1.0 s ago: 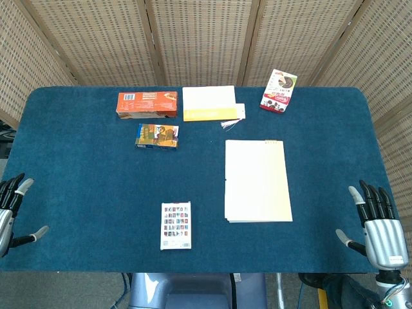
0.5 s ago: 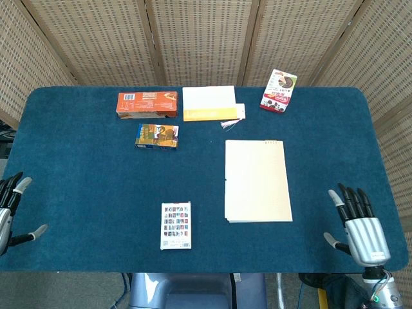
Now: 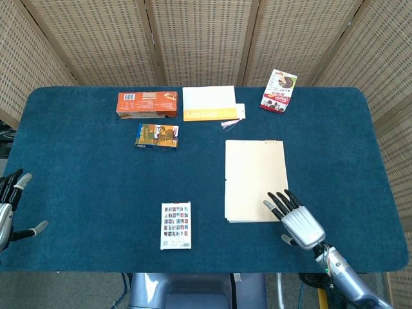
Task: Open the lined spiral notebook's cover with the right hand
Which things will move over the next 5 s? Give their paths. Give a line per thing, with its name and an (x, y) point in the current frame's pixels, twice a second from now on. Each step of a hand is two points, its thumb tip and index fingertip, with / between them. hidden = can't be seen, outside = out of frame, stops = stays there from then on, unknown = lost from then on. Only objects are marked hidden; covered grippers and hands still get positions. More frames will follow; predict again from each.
cream spiral notebook: (257, 181) (257, 181) (257, 181) (257, 181) (257, 177) (256, 168) (256, 158) (257, 149) (258, 150) (259, 158) (250, 198)
right robot hand: (282, 236)/(264, 201) (266, 225)/(248, 198) (260, 222)/(243, 199) (256, 220)/(241, 199) (256, 215)/(241, 194) (254, 204)/(241, 183) (254, 191)/(243, 171) (257, 180)/(250, 165) (263, 174)/(257, 163) (263, 179)/(256, 171) (260, 211)/(252, 209)

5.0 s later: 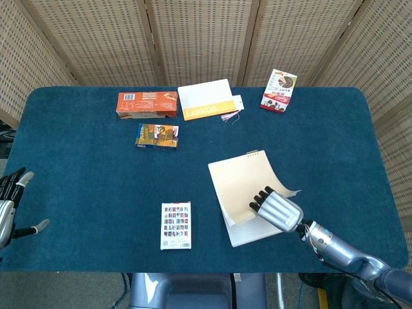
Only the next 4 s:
cream spiral notebook: (250, 198) (247, 227) (248, 231) (246, 221) (235, 207) (225, 196) (223, 191) stops
left robot hand: (49, 220)/(33, 173) (50, 221)/(34, 173) (50, 221)/(35, 173) (43, 216)/(24, 169) (42, 209)/(23, 164) (37, 203)/(15, 158) (39, 202)/(18, 157) (43, 203)/(24, 158) (48, 206)/(31, 161)
right robot hand: (260, 211)/(252, 209) (264, 243)/(255, 244) (259, 233)/(250, 232) (236, 198)/(227, 192) (203, 169)/(194, 161) (183, 147)/(175, 139) (177, 132)/(169, 112) (190, 120)/(177, 86) (234, 135)/(220, 95)

